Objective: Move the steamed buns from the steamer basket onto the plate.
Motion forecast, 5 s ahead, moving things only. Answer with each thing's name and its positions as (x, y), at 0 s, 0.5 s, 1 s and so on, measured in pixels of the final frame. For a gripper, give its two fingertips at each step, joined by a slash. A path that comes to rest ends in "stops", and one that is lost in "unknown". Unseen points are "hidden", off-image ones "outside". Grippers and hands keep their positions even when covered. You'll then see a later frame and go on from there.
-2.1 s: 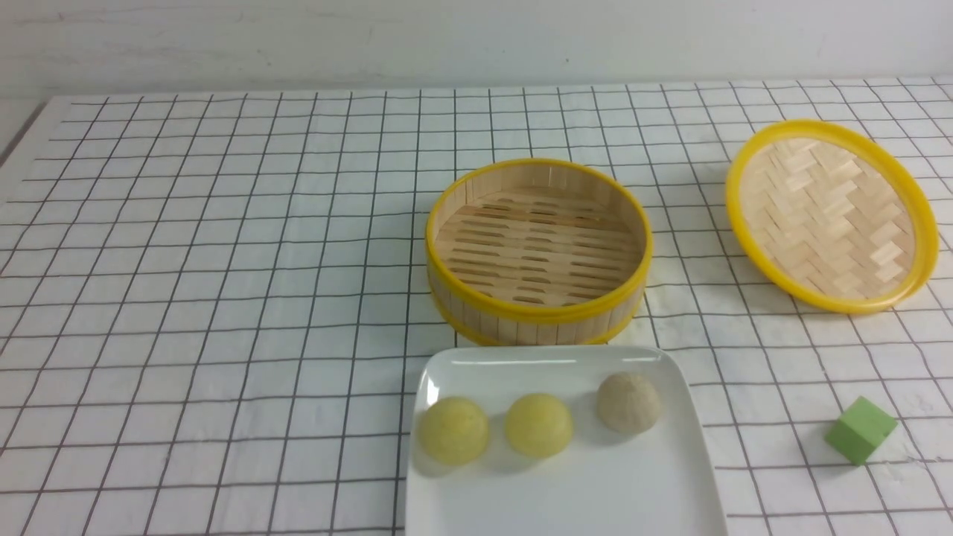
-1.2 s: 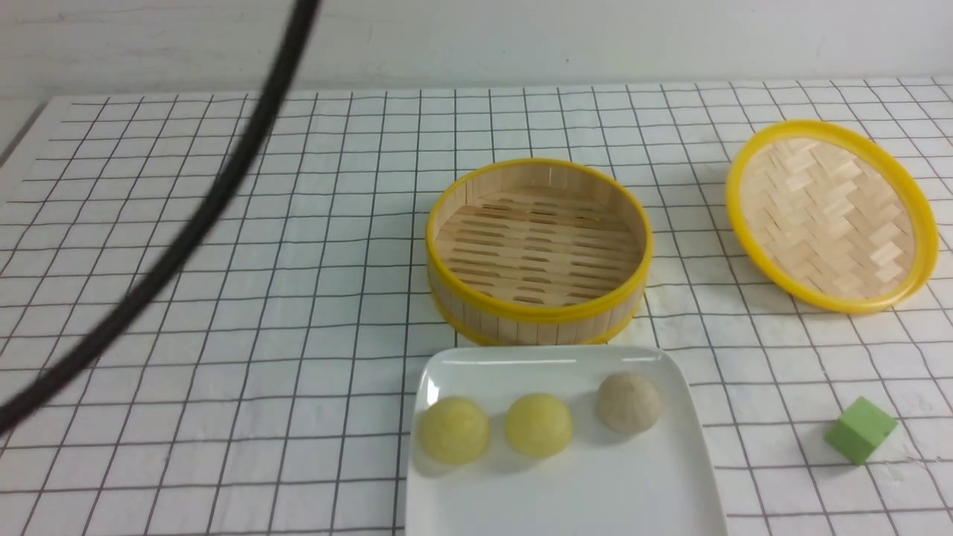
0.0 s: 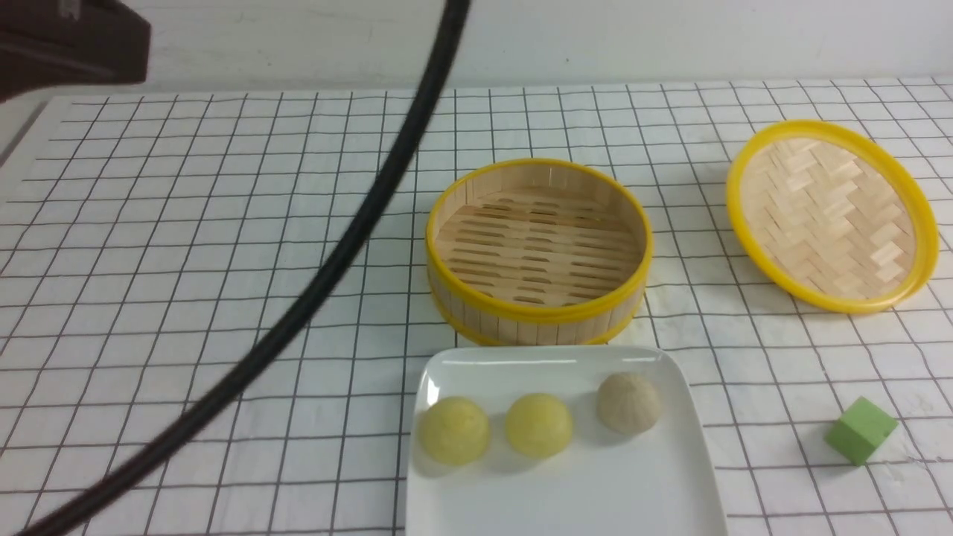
robot's left gripper: (68, 29)/(135, 40) (286, 89)/(324, 123) (424, 200)/(455, 227) (289, 233)/(324, 260) (34, 388)/(78, 408) (103, 423)/(142, 444) (122, 406)/(155, 416) (102, 426)/(136, 435) (125, 435)/(158, 445) (87, 414)/(120, 421) (79, 483)/(114, 486)

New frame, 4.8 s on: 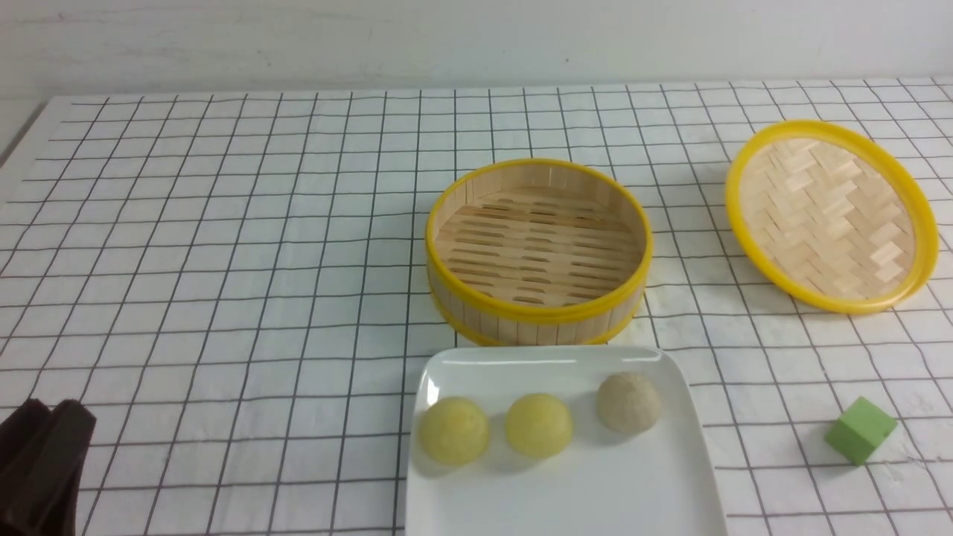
robot's left gripper: (42, 416)/(77, 418) (101, 521)/(135, 528) outside outside outside stops

